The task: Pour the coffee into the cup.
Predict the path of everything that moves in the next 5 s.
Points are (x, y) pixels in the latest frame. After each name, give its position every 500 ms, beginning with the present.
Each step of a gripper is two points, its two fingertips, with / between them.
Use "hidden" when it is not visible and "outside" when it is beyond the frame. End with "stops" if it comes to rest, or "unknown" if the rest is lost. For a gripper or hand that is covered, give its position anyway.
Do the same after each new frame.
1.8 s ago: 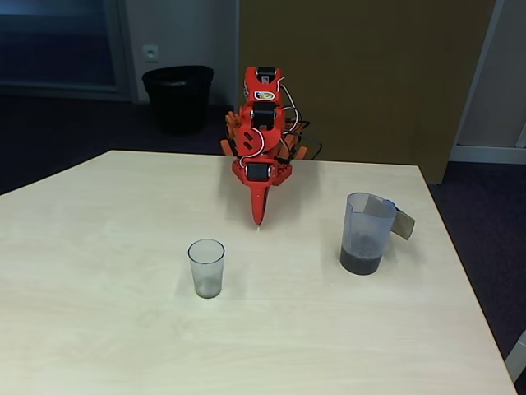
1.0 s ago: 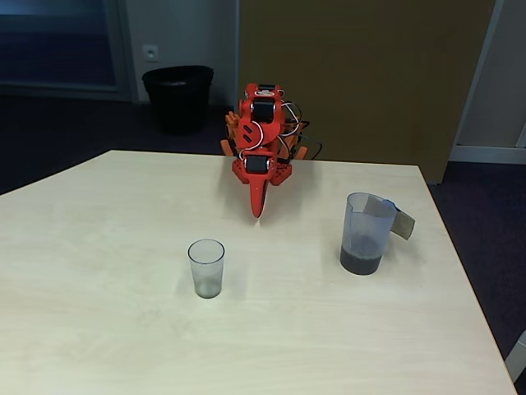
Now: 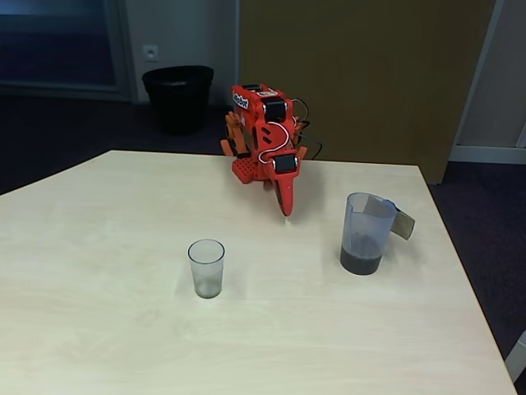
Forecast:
gripper: (285, 217)/(285, 217) (329, 203)/(329, 203) (333, 202)/(333, 202) (337, 202)/(337, 202) (352, 200)/(351, 200) (373, 194)/(362, 202) (383, 192)/(371, 203) (387, 202)/(376, 212) (401, 205)/(392, 214) (406, 213)/(397, 222) (410, 219)/(400, 228)

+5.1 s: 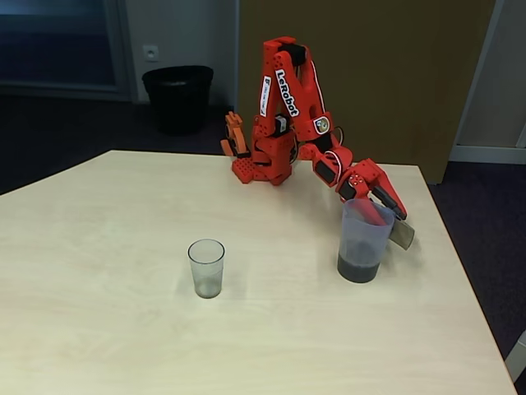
translucent pitcher with cardboard handle tab: (368, 239) (371, 241) (360, 247) (331, 249) (313, 249) (307, 246) (298, 237) (285, 232) (278, 228) (272, 231) (273, 235)
gripper: (409, 221)/(399, 229) (404, 226)/(401, 228) (395, 230)/(394, 230) (368, 239)/(368, 239) (347, 240)/(346, 240) (350, 236)/(349, 236) (342, 227)/(342, 227) (333, 220)/(332, 220) (326, 211)/(325, 211) (315, 204)/(314, 204) (313, 214)/(312, 215)

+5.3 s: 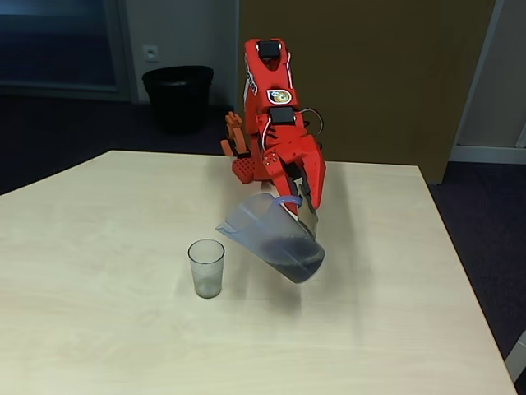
translucent pitcher with cardboard handle tab: (276, 237) (273, 235) (270, 232) (271, 230) (273, 229) (273, 228) (273, 225) (273, 221) stops
gripper: (314, 207)/(313, 208) (302, 205)/(301, 205) (297, 197)/(296, 198) (296, 195)/(296, 195) (296, 191)/(295, 191) (292, 190)/(291, 190) (287, 185)/(287, 186) (283, 179)/(282, 180) (283, 177)/(283, 178) stops

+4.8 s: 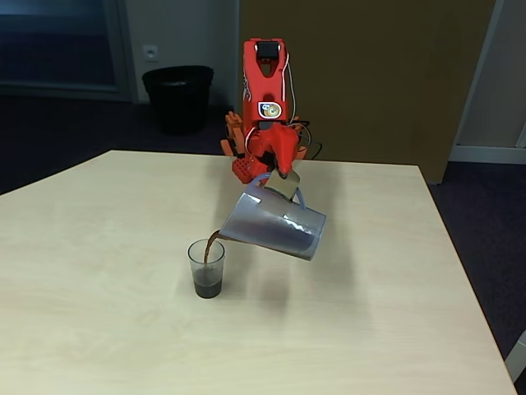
translucent pitcher with cardboard handle tab: (275, 218) (276, 218) (273, 217) (271, 217) (266, 223) (261, 235) (284, 246) (326, 252) (367, 258) (391, 265) (397, 270)
gripper: (283, 174)/(283, 175) (283, 174)/(282, 175) (278, 174)/(277, 174) (277, 171)/(277, 172) (279, 176)/(279, 177) (284, 204)/(283, 205) (311, 226)/(311, 226) (352, 233)/(351, 233) (398, 245)/(397, 245) (431, 251)/(430, 251) (435, 250)/(435, 250)

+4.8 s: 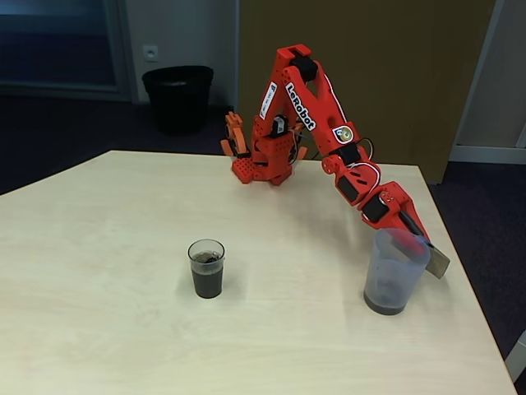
translucent pitcher with cardboard handle tab: (399, 269) (394, 270) (390, 272) (388, 272) stops
gripper: (434, 251)/(434, 252) (430, 250)/(429, 251) (429, 250)/(424, 253) (418, 256)/(409, 262) (413, 249)/(403, 255) (395, 234)/(386, 239) (371, 214)/(368, 215) (313, 228)/(313, 228) (247, 234)/(247, 234) (251, 222)/(251, 222) (255, 219)/(255, 219)

